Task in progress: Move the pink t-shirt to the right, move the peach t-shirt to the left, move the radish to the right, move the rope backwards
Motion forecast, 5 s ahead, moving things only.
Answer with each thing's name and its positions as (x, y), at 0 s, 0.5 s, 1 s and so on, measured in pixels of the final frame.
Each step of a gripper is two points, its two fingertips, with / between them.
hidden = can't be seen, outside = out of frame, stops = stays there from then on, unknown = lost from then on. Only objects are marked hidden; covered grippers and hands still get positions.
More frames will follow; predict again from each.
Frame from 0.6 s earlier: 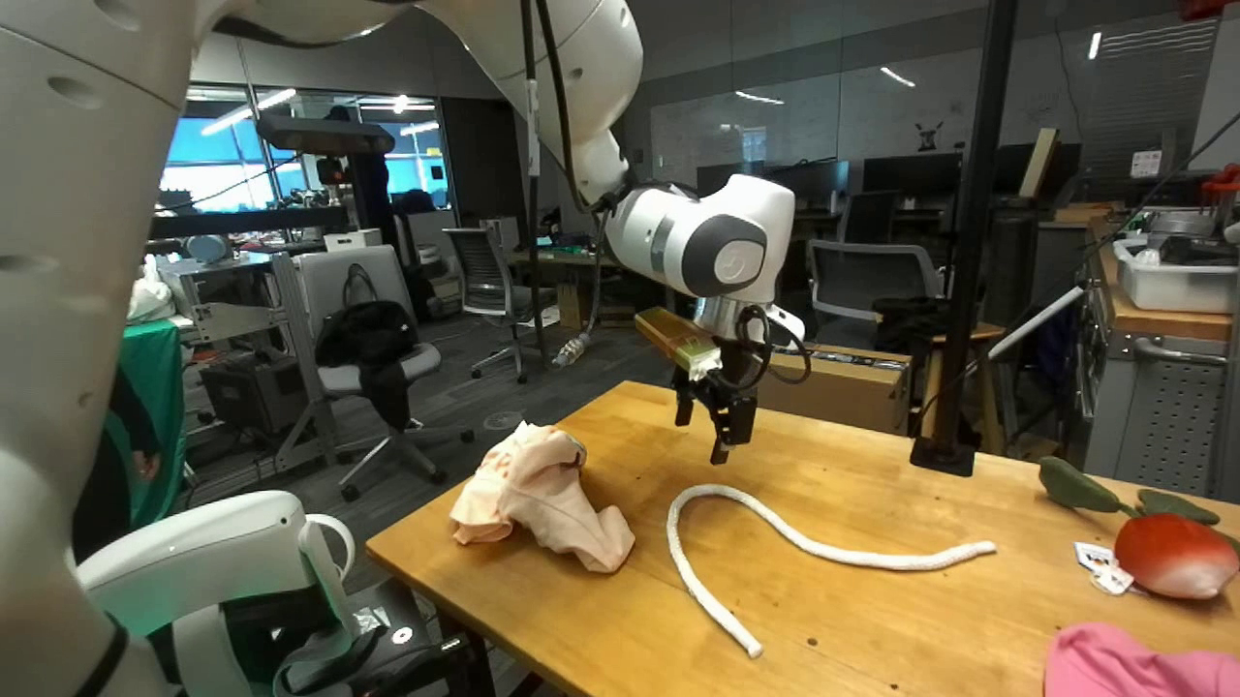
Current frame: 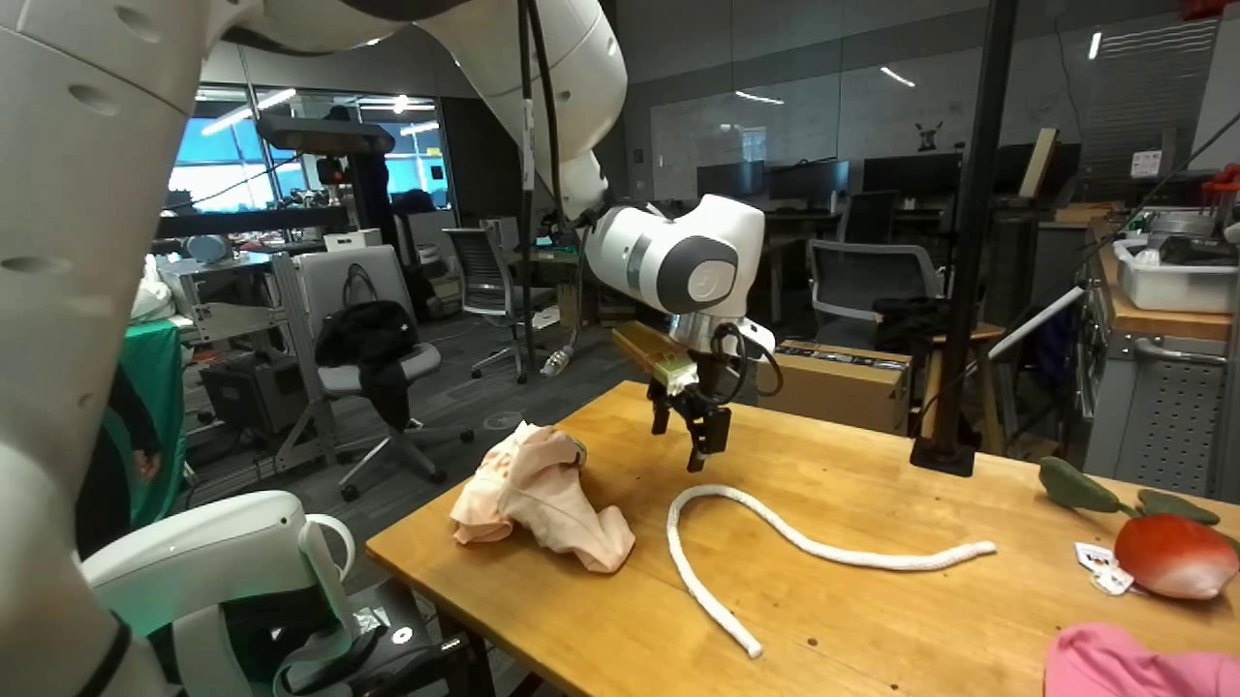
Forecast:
white rope: (785, 536) (785, 536) (785, 536) (785, 536) (785, 536) (785, 536) (786, 536) (787, 536) (785, 533) (816, 525) (843, 517)
gripper: (694, 469)/(660, 435) (691, 478)/(656, 445) (701, 486)/(666, 453) (714, 488)/(678, 454) (718, 502)/(682, 466) (721, 504)/(685, 468) (732, 513)/(694, 477) (735, 517)/(697, 481) (733, 518)/(694, 483) (764, 497)/(721, 469) (820, 470)/(772, 450)

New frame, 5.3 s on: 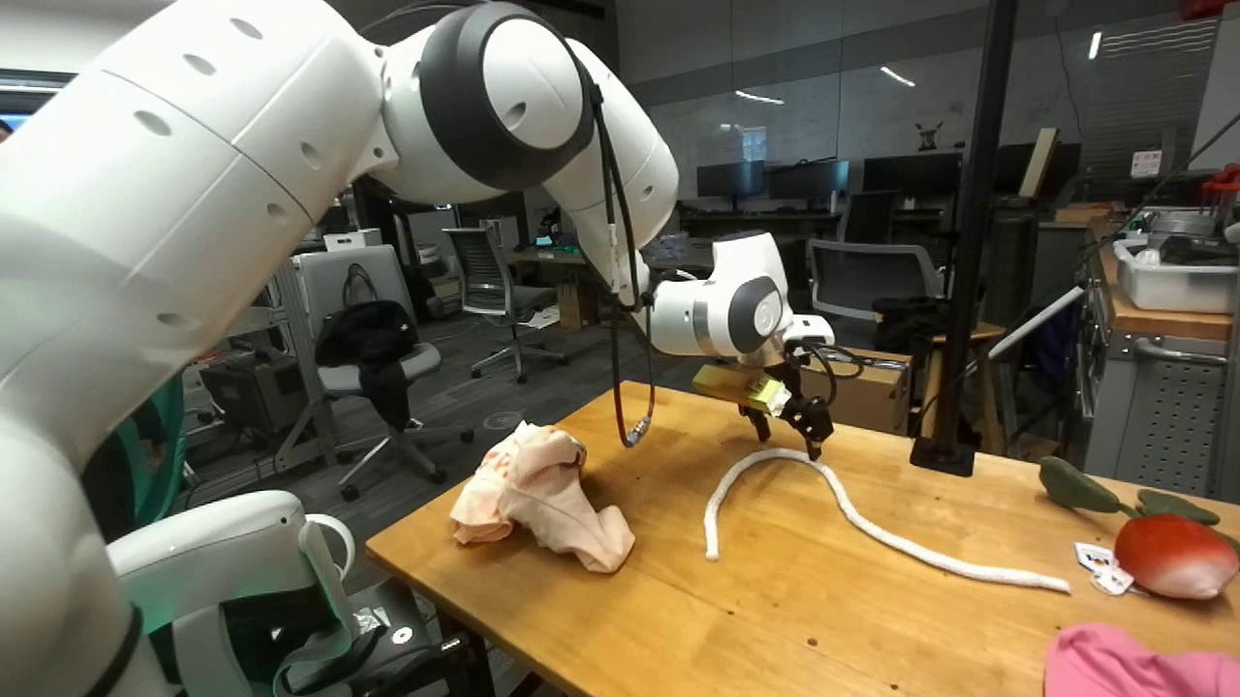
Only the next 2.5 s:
gripper: (813, 455)/(767, 439) (789, 438)/(744, 425) (801, 421)/(754, 415) (768, 348)/(719, 349) (680, 306)/(628, 301) (610, 308)/(555, 302)

